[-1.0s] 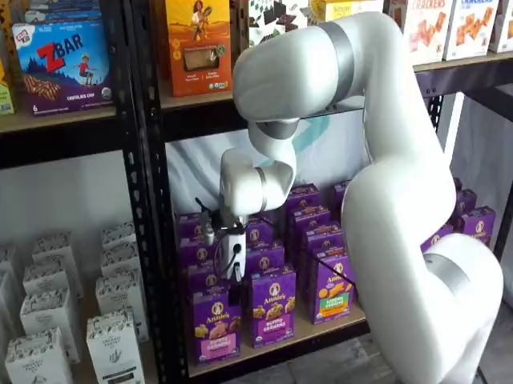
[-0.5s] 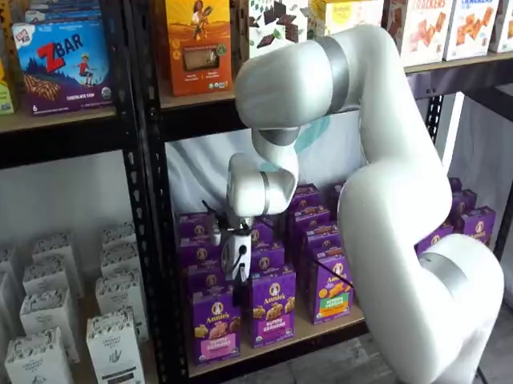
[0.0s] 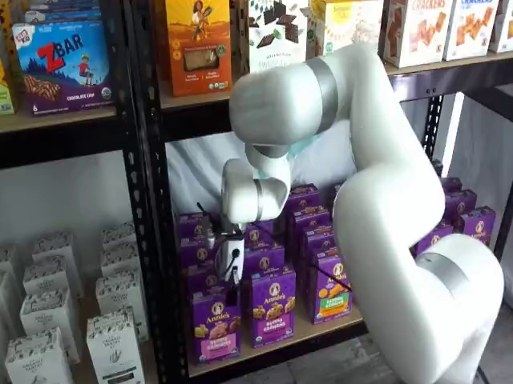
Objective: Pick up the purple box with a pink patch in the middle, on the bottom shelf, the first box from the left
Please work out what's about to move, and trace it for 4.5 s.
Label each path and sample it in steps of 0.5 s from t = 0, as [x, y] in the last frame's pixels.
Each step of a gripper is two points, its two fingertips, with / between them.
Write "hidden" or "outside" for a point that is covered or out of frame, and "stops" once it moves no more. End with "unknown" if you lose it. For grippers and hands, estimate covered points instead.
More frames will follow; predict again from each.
purple box with pink patch: [216, 326] [216, 326] [216, 326] [216, 326] [216, 326] [216, 328] [217, 331] [219, 334] [222, 337] [225, 340]
robot gripper: [232, 306]/[228, 286] [228, 314]/[224, 294] [226, 322]/[222, 302] [225, 324]/[221, 304] [224, 324]/[220, 305] [223, 323]/[220, 309] [223, 324]/[220, 312] [224, 326]/[222, 314] [228, 328]/[225, 316] [231, 330]/[228, 318]

